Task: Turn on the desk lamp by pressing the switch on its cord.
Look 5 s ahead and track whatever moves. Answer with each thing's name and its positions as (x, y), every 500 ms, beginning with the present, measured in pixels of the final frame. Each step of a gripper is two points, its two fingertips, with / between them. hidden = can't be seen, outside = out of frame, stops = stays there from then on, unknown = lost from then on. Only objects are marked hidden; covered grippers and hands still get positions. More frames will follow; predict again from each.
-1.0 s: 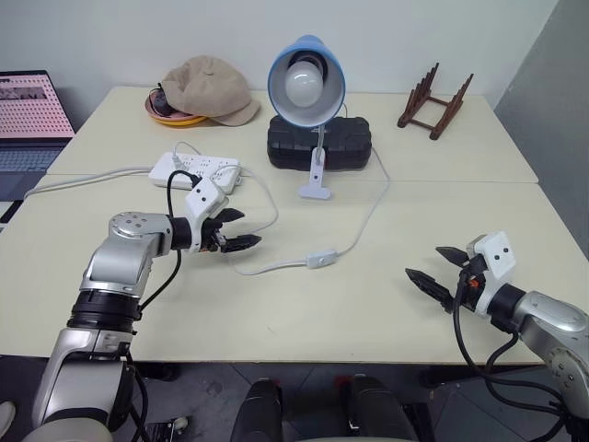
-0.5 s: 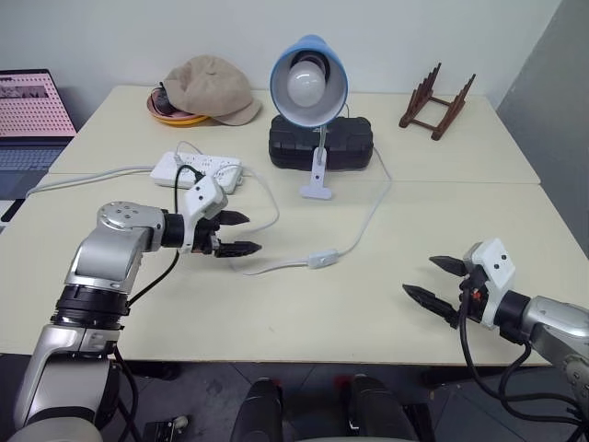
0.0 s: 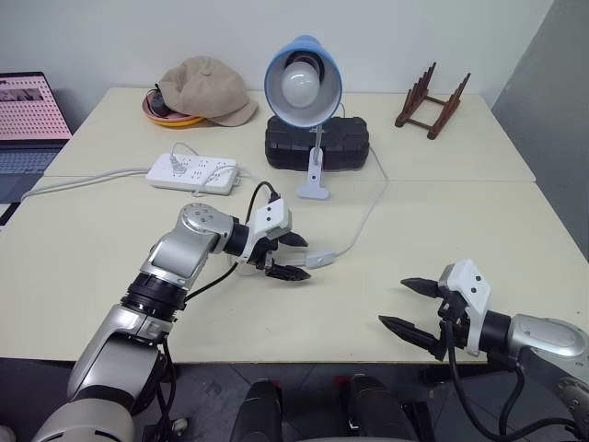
white inline cord switch: (321, 259) (321, 259) (322, 261) (339, 234) (352, 227) (354, 227) (352, 229) (352, 229) (350, 227) (343, 237) (340, 253)
left gripper: (308, 245)/(311, 276) (315, 251)/(318, 268) (312, 255)/(317, 265) (330, 240)/(334, 240) (337, 237)/(342, 235) (340, 236)/(345, 234) (341, 237)/(346, 236) (341, 239)/(346, 239) (340, 239)/(345, 238) (334, 243)/(338, 246) (304, 236)/(310, 252)
right gripper: (400, 282)/(378, 317) (410, 291)/(386, 323) (411, 283)/(386, 314) (370, 254)/(363, 256) (345, 239)/(341, 234) (348, 235)/(343, 229) (351, 233)/(346, 225) (351, 234)/(346, 228) (363, 243)/(355, 241) (394, 258)/(378, 273) (419, 264)/(394, 298)

